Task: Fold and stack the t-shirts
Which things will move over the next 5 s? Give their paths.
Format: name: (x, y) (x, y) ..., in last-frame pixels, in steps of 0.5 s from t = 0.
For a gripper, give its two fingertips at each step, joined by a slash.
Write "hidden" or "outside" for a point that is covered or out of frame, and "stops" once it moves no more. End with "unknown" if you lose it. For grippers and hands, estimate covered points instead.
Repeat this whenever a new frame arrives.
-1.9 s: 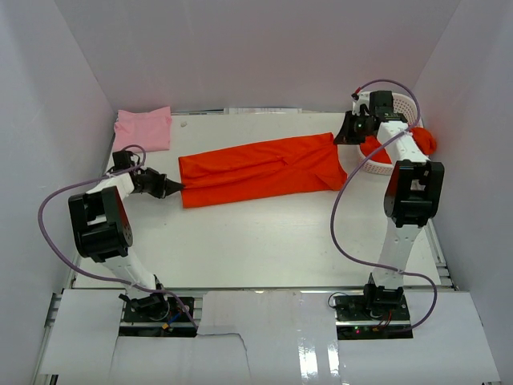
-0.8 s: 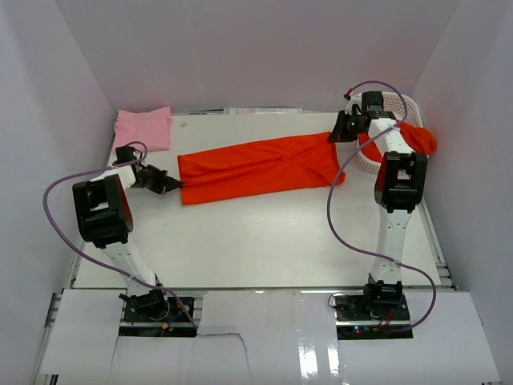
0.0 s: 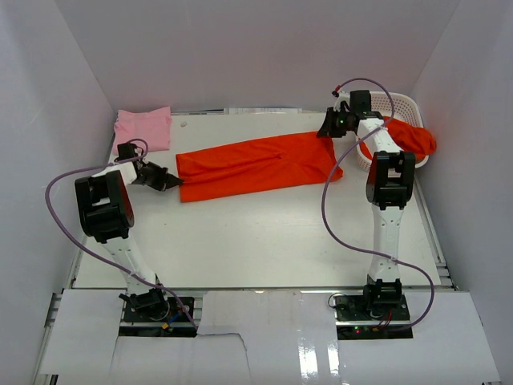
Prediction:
robot's left gripper: (183, 181)/(183, 181) (182, 179)/(182, 179) (182, 178)/(183, 176) (176, 165)/(178, 158) (204, 153)/(214, 150) (232, 147)/(243, 150) (263, 150)/(272, 156) (294, 139)/(302, 145) (295, 162)/(302, 166) stops
robot's right gripper: (318, 135)/(318, 135) (318, 137)/(318, 137) (318, 142)/(318, 142) (317, 144)/(317, 144) (313, 143)/(319, 143) (315, 129)/(326, 128) (322, 153)/(334, 153) (323, 165)/(334, 167) (321, 172)/(331, 174) (326, 179)/(330, 179) (338, 172)/(338, 172)

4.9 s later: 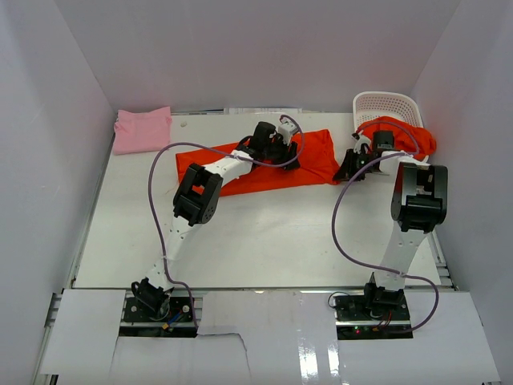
orange t-shirt folded lengthwise: (260, 166) (260, 168) (260, 169) (260, 170) (260, 171) (260, 171) (258, 173) (257, 175) (259, 184) (261, 188) (262, 190)
robot's left gripper: (293, 161)/(300, 166) (293, 162)/(300, 168) (294, 163)/(301, 168) (292, 162)/(300, 167) (286, 138)/(297, 145) (213, 149)/(225, 151) (216, 157)/(228, 158) (209, 168)/(221, 168) (215, 192)/(228, 192) (224, 220)/(237, 221) (223, 240)/(236, 240)
robot's right gripper: (334, 178)/(334, 178) (340, 159)/(340, 159) (345, 168)/(346, 168) (347, 159)/(353, 161) (313, 156)/(319, 157) (313, 163)/(318, 164) (311, 169)/(316, 170) (310, 158)/(316, 159) (308, 152)/(313, 153) (301, 147)/(306, 148) (295, 139)/(300, 141)

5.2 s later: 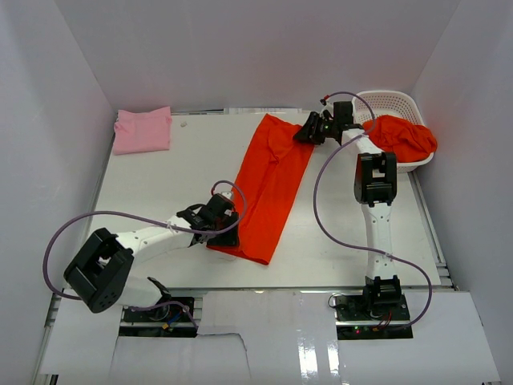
orange t-shirt folded lengthwise: (263, 190) (267, 193) (271, 196) (274, 199) stops
robot's left gripper: (225, 243)/(239, 244) (246, 247)/(259, 248) (265, 260)/(278, 263) (258, 258)/(273, 261) (245, 226)/(269, 228) (226, 235)/(246, 234) (226, 257)/(245, 256) (231, 259)/(248, 257) (238, 259)/(253, 256) (240, 259)/(254, 256) (237, 263)/(250, 260)
robot's right gripper: (294, 138)/(299, 140) (289, 136)/(294, 138) (283, 134)/(288, 137) (289, 109)/(294, 114) (302, 131)/(308, 131) (310, 223)/(317, 224) (310, 252)/(316, 254) (306, 266)/(312, 269) (303, 263)/(308, 266) stops

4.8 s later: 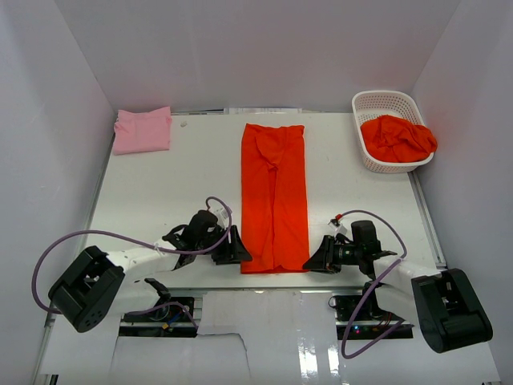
orange t-shirt folded lengthwise: (274, 199) (274, 199) (274, 200) (274, 201) (272, 202) (271, 202) (271, 197) (271, 187) (271, 183) (270, 180) (269, 178)
robot's left gripper: (240, 261)/(251, 259) (235, 266)/(248, 263) (242, 265)/(251, 262) (241, 269)/(244, 268) (243, 273)/(243, 273) (241, 267)/(241, 267) (244, 255)/(244, 255) (242, 230)/(242, 230) (247, 211)/(247, 211) (242, 199)/(242, 199) (240, 193)/(240, 193)
robot's right gripper: (303, 266)/(305, 267) (302, 267)/(304, 268) (303, 269)/(303, 269) (302, 269)/(302, 269) (304, 271)/(304, 271) (303, 261)/(303, 261) (301, 251)/(301, 251) (295, 232)/(295, 232) (297, 218)/(297, 218) (295, 202)/(295, 202) (295, 194)/(295, 194)

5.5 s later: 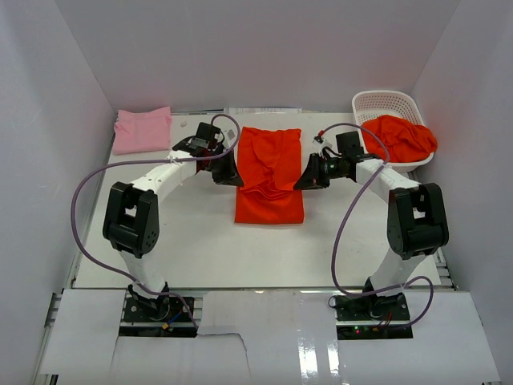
robot's left gripper: (243, 184)/(243, 184) (242, 177)/(242, 177) (241, 177)/(241, 177) (243, 177)/(243, 177) (243, 177)/(243, 177) (242, 162)/(247, 160) (240, 143)/(245, 141) (249, 177)/(249, 177) (262, 186)/(262, 186) (265, 201)/(265, 201) (265, 204)/(265, 204)
robot's right gripper: (294, 187)/(294, 187) (294, 179)/(294, 179) (294, 179)/(294, 179) (294, 178)/(294, 178) (293, 178)/(294, 178) (289, 172)/(299, 175) (288, 152)/(302, 154) (279, 163)/(279, 163) (262, 177)/(262, 177) (260, 181)/(260, 181) (257, 180)/(257, 180)

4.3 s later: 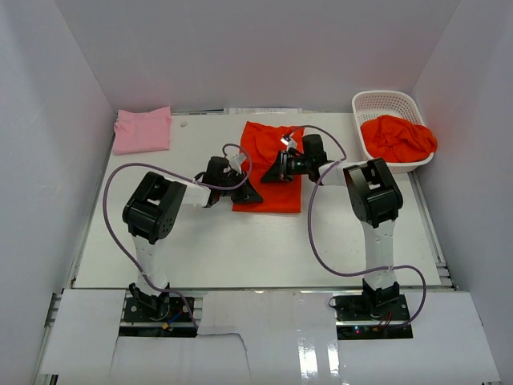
orange t-shirt folded lengthwise: (269, 168) (269, 171) (270, 174) (269, 179) (269, 186) (269, 189) (269, 189) (269, 189) (271, 192) (277, 199) (280, 203)
robot's left gripper: (263, 200)/(263, 200) (266, 202)/(266, 202) (265, 207)/(265, 207) (261, 215)/(261, 215) (263, 226)/(263, 226) (273, 206)/(273, 206) (292, 212)/(292, 212) (293, 214)/(293, 214) stops
robot's right gripper: (260, 180)/(260, 180) (258, 184)/(258, 184) (258, 168)/(258, 168) (261, 160)/(261, 160) (280, 180)/(288, 179) (299, 233)/(300, 233) (293, 233)/(293, 233) (291, 232)/(291, 232) (289, 230)/(289, 230) (299, 237)/(299, 237) (308, 243)/(311, 243)

